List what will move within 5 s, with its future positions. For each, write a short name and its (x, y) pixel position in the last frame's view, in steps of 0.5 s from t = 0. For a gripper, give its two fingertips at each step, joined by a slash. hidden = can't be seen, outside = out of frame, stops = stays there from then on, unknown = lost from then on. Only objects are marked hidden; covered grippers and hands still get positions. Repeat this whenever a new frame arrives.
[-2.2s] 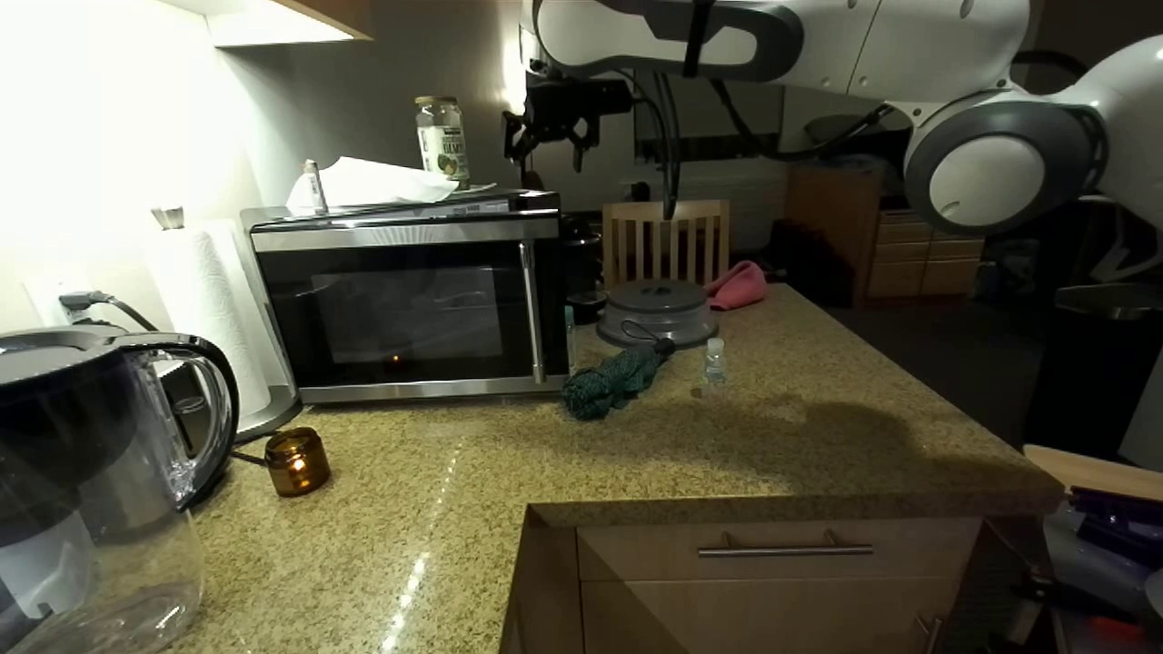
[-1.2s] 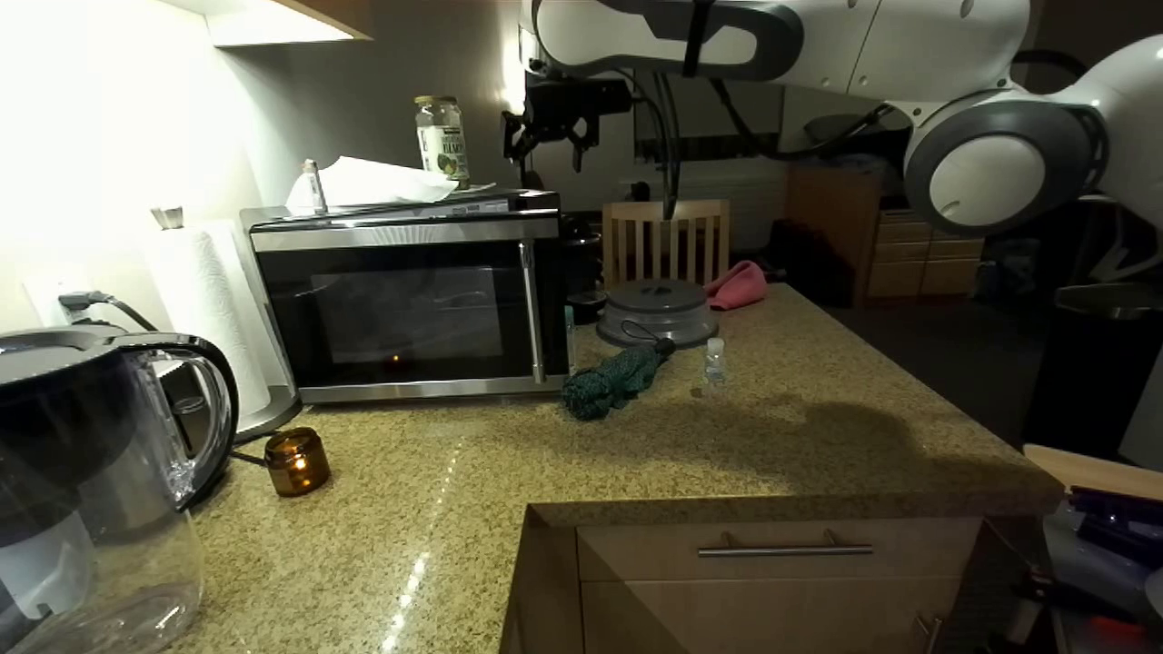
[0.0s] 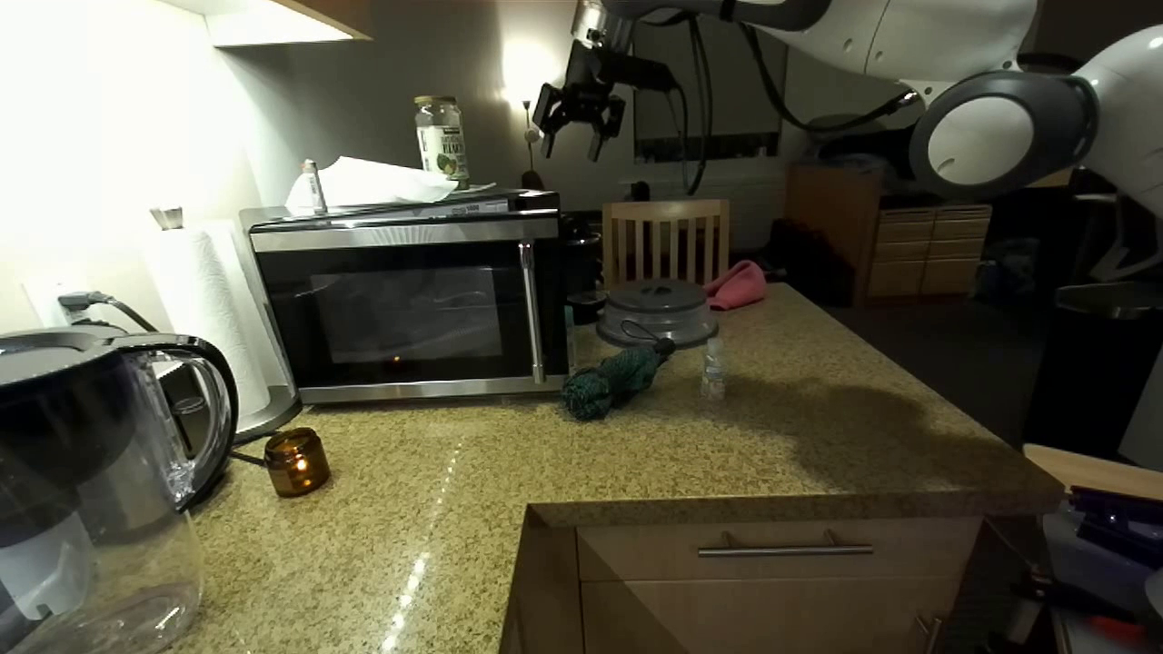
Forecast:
gripper: (591, 160)/(548, 156) (592, 174)/(548, 170) (598, 208)/(556, 208) (597, 228)/(555, 230) (596, 245)/(555, 250) (593, 253)/(552, 259) (594, 250)/(553, 258) (585, 251)/(545, 261) stops

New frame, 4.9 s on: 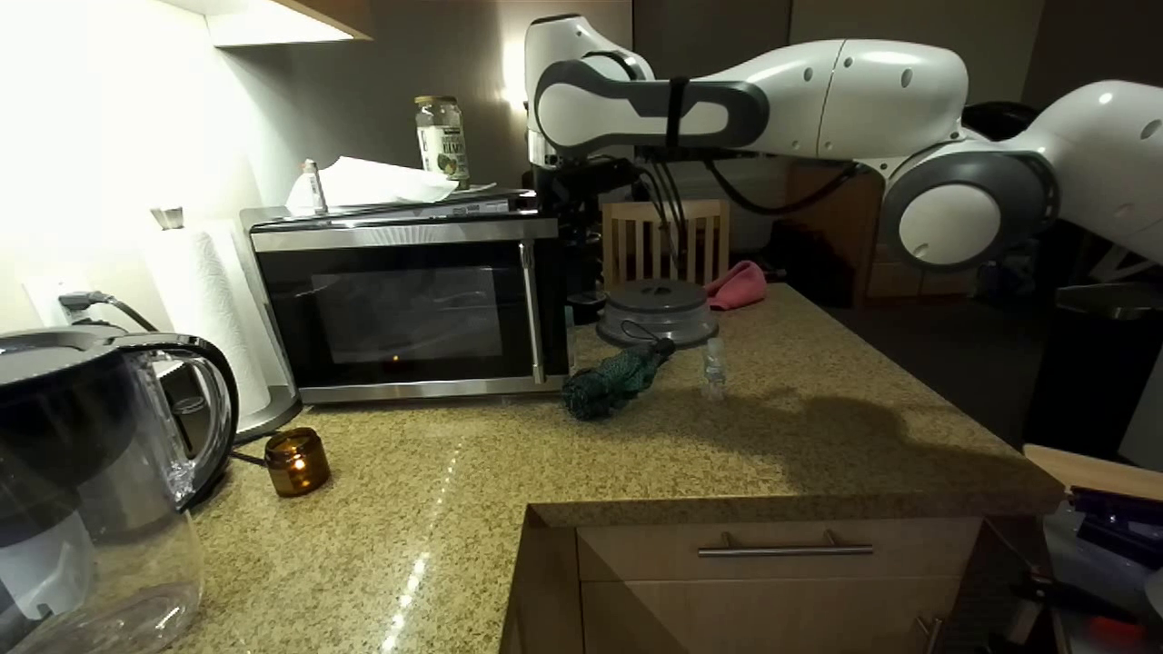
black and steel microwave door: (416, 309) (416, 309) (416, 309) (416, 309) (411, 315) (404, 324) (397, 331) (388, 336) (380, 342) stops
gripper: (580, 249)/(540, 264) (575, 251)/(536, 269) (570, 253)/(530, 272) (569, 252)/(529, 271) (558, 252)/(519, 274) (533, 260)/(494, 285) (518, 267)/(477, 294) (509, 271)/(469, 299) (494, 282)/(454, 313) (493, 283)/(454, 313) (538, 241)/(497, 261)

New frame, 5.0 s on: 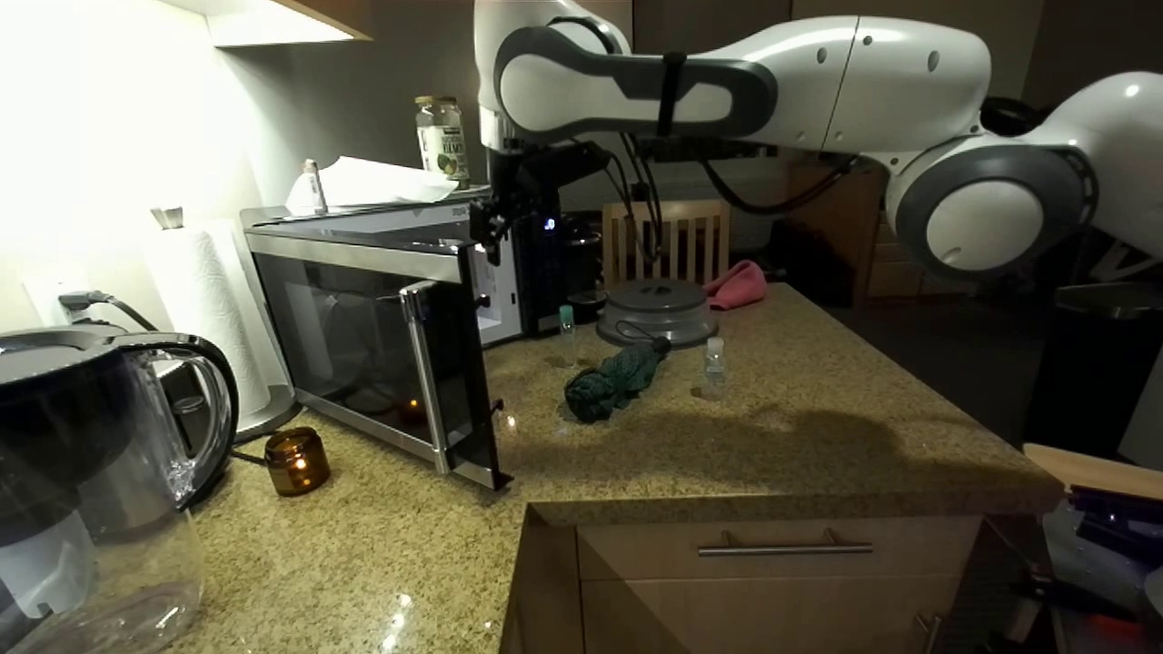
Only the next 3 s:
gripper: (538, 241)/(497, 261) (596, 188)/(552, 201) (626, 178)/(581, 189) (622, 175)/(573, 185) (587, 183)/(524, 189) (580, 185)/(514, 190) (580, 184)/(515, 190)

